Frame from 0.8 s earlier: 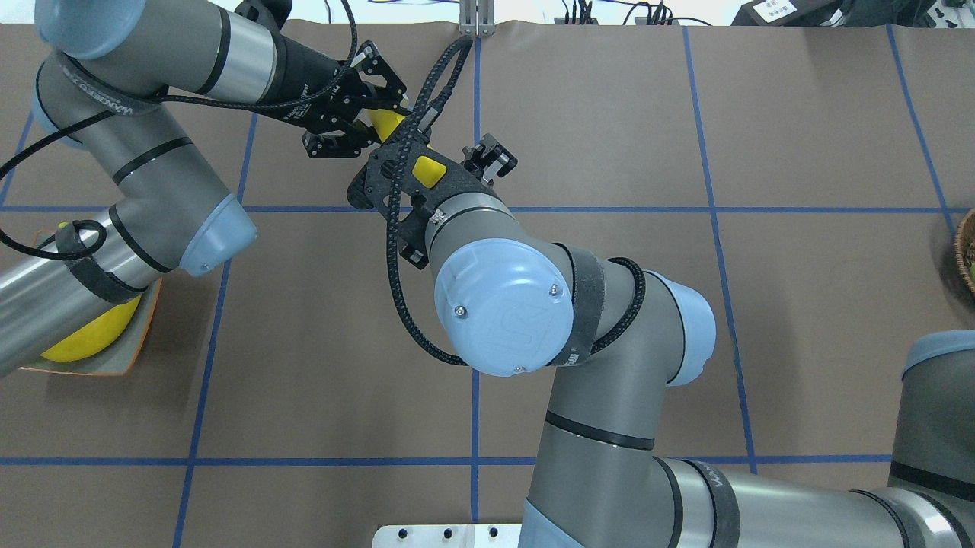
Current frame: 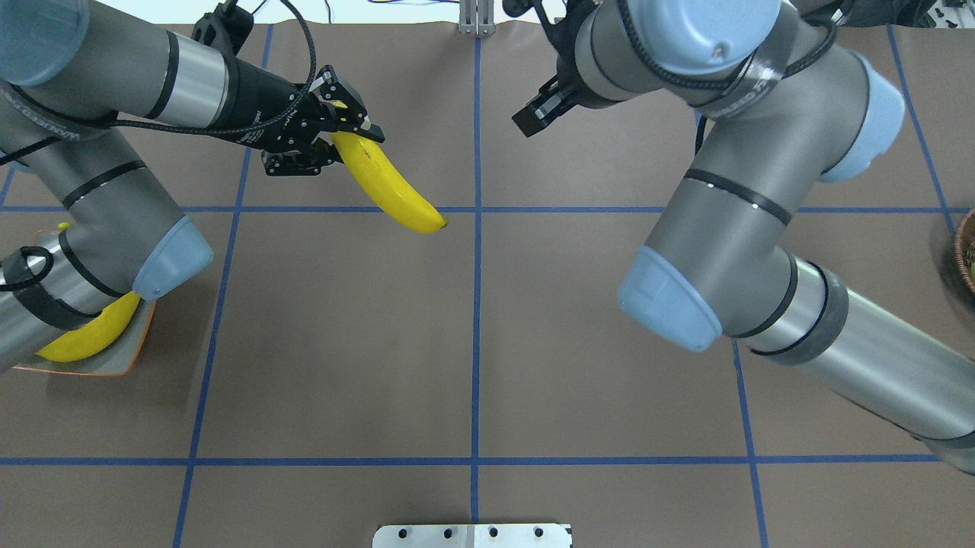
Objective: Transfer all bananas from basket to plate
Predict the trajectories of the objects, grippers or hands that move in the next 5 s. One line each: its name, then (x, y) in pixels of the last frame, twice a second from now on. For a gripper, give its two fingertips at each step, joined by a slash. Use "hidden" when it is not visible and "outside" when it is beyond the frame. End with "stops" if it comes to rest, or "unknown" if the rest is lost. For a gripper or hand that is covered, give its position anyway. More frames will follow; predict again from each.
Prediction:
yellow banana: (387, 184) (277, 225) (168, 265) (111, 286) (89, 295) (65, 306) (54, 312) (58, 308) (64, 302) (65, 297) (65, 293)
robot's left gripper: (362, 160)/(380, 138) (267, 191)/(286, 174) (153, 227)/(171, 213) (87, 263)/(103, 240) (63, 284)/(73, 259) (36, 297)/(45, 271) (25, 302)/(35, 278) (31, 297)/(41, 273) (37, 292)/(49, 265) (23, 298)/(47, 247) outside/(14, 202)
robot's right gripper: (536, 112)/(593, 63) (691, 52)/(741, 4) (804, 40)/outside (901, 31)/outside (969, 33)/outside outside outside outside outside outside outside

